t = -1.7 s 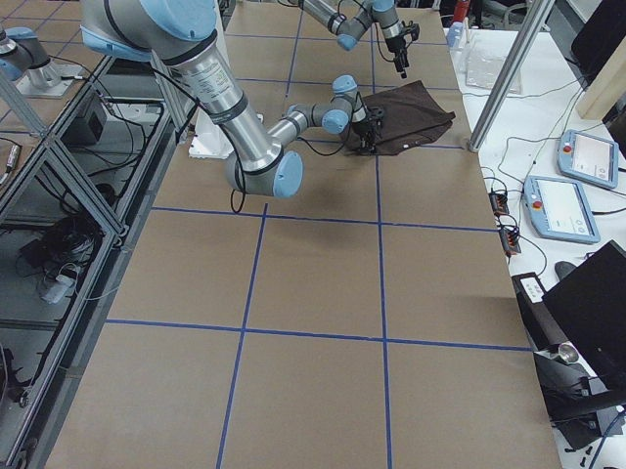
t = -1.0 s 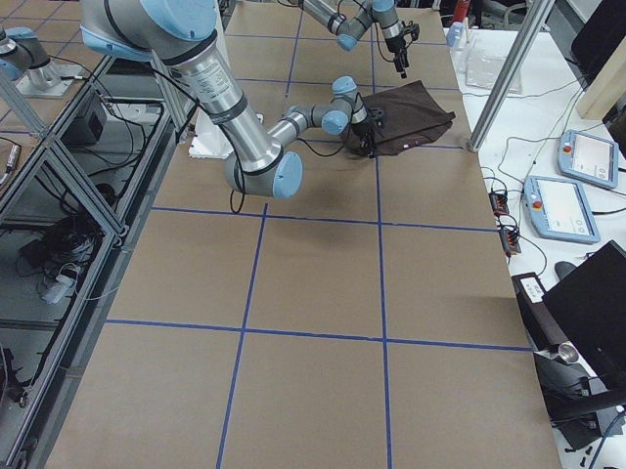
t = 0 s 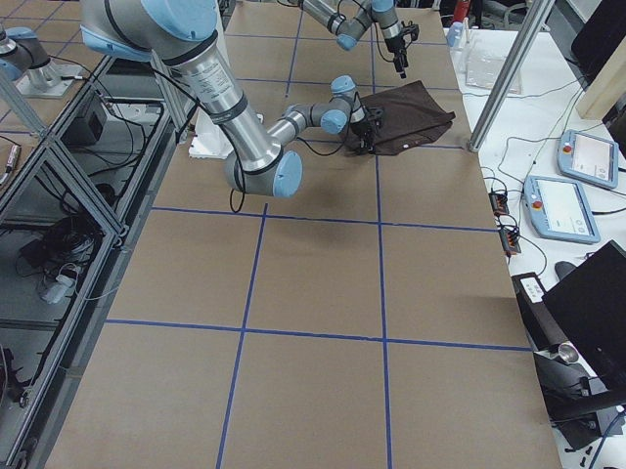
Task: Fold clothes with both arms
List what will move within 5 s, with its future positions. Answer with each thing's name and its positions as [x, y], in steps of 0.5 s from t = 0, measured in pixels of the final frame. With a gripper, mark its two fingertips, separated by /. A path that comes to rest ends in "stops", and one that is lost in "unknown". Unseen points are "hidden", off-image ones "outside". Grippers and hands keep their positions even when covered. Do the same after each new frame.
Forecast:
dark brown shirt: [399, 120] [391, 126] [380, 133] [363, 140] stops
robot's left gripper: [405, 70]/[403, 80] [405, 70]/[403, 80] [405, 70]/[402, 80] [404, 71]/[401, 81] [390, 70]/[388, 78] [374, 68]/[372, 74] stops
robot's right gripper: [373, 153]/[373, 153] [371, 153]/[371, 154] [339, 159]/[339, 160] [319, 160]/[319, 161] [312, 145]/[311, 155] [307, 142]/[309, 155] [301, 143]/[306, 154] [300, 148]/[303, 154] [303, 151]/[303, 151] [305, 148]/[305, 149] [302, 155]/[303, 156]

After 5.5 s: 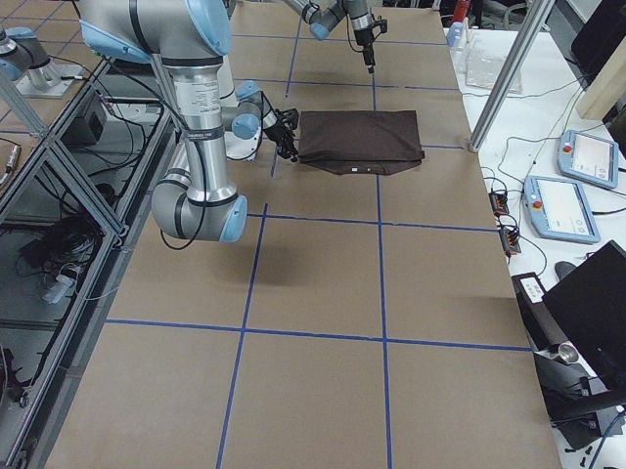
robot's left gripper: [372, 69]/[371, 75] [372, 69]/[371, 75] [372, 69]/[371, 76] [372, 69]/[370, 75] [372, 69]/[370, 76] [372, 69]/[370, 76] [372, 69]/[370, 76] [360, 78]/[359, 83] [331, 96]/[332, 100] [309, 112]/[311, 114] [305, 112]/[307, 114]
robot's right gripper: [296, 156]/[296, 161] [299, 153]/[298, 160] [315, 141]/[317, 154] [320, 146]/[323, 159] [319, 151]/[322, 163] [320, 161]/[324, 171] [331, 167]/[335, 176] [338, 140]/[340, 156] [339, 135]/[338, 154] stops

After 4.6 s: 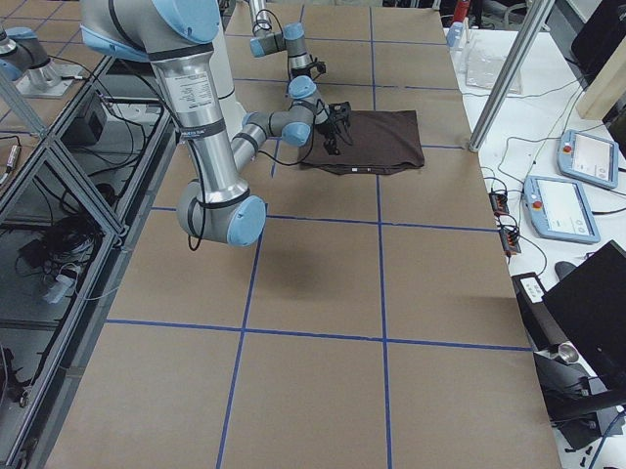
robot's right gripper: [339, 135]/[338, 154] [339, 135]/[338, 155] [339, 136]/[338, 155] [339, 136]/[338, 156] [339, 137]/[338, 156] [338, 138]/[336, 157] [326, 145]/[318, 157] [313, 153]/[306, 164] [313, 157]/[307, 167] stops

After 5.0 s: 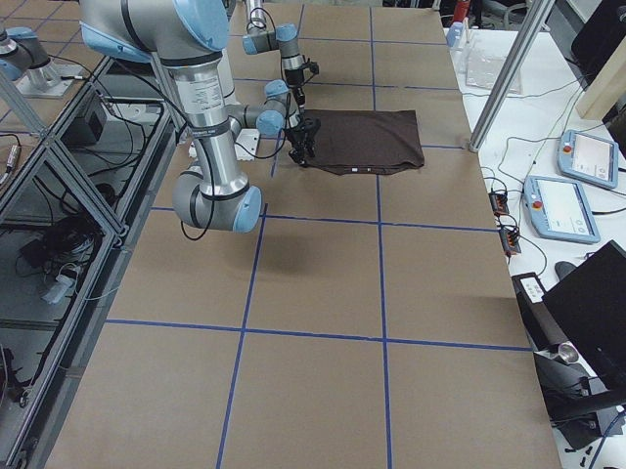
dark brown shirt: [362, 141] [362, 141] [362, 141] [362, 141] [362, 141] [359, 138] [343, 133] [339, 133] [342, 135] [346, 137] [351, 140]
robot's left gripper: [302, 115]/[302, 115] [302, 114]/[302, 114] [302, 114]/[302, 114] [302, 114]/[302, 114] [302, 114]/[302, 114] [299, 108]/[299, 108] [289, 86]/[289, 86] [286, 83]/[286, 83] [311, 82]/[311, 82] [339, 87]/[339, 87] [353, 98]/[353, 98]
robot's right gripper: [312, 158]/[306, 167] [313, 157]/[307, 166] [314, 156]/[308, 165] [313, 156]/[308, 163] [311, 160]/[311, 161] [311, 151]/[311, 152] [298, 129]/[297, 130] [297, 129]/[296, 130] [316, 132]/[316, 133] [335, 134]/[334, 135] [353, 145]/[352, 146]

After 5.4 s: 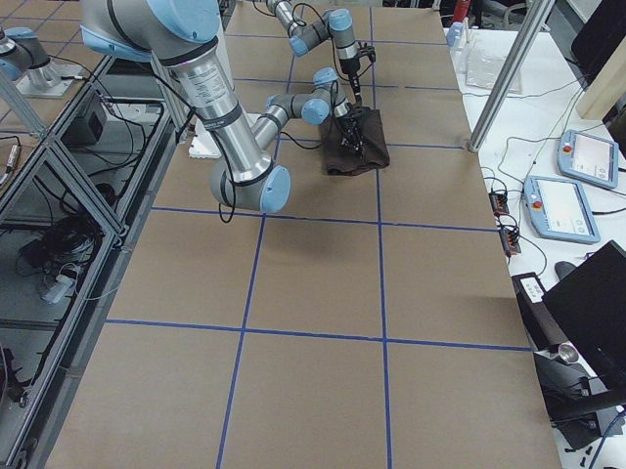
robot's left gripper: [357, 101]/[358, 101] [358, 102]/[358, 102] [364, 94]/[364, 99] [366, 87]/[366, 96] [366, 87]/[366, 96] [365, 87]/[365, 96] [364, 90]/[364, 100] [366, 102]/[367, 112] [367, 106]/[369, 117] [381, 99]/[383, 112] [389, 90]/[390, 102]
robot's right gripper: [360, 152]/[360, 153] [362, 155]/[362, 156] [362, 136]/[357, 149] [347, 135]/[346, 149] [355, 146]/[355, 158] [384, 163]/[382, 174] [410, 160]/[409, 174] [405, 147]/[404, 163] [402, 146]/[402, 162] stops

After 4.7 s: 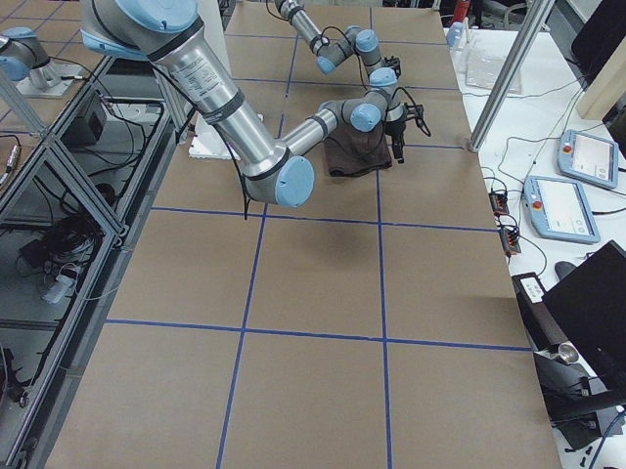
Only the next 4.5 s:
robot's left gripper: [387, 94]/[389, 106] [385, 85]/[386, 97] [372, 53]/[369, 64] [373, 9]/[365, 21] outside outside outside/[334, 2] outside/[334, 2] outside outside
robot's right gripper: [401, 147]/[401, 163] [395, 145]/[395, 161] [382, 154]/[386, 172] [373, 208]/[383, 232] [332, 276]/[336, 307] [323, 291]/[323, 324] [322, 292]/[321, 325] stops

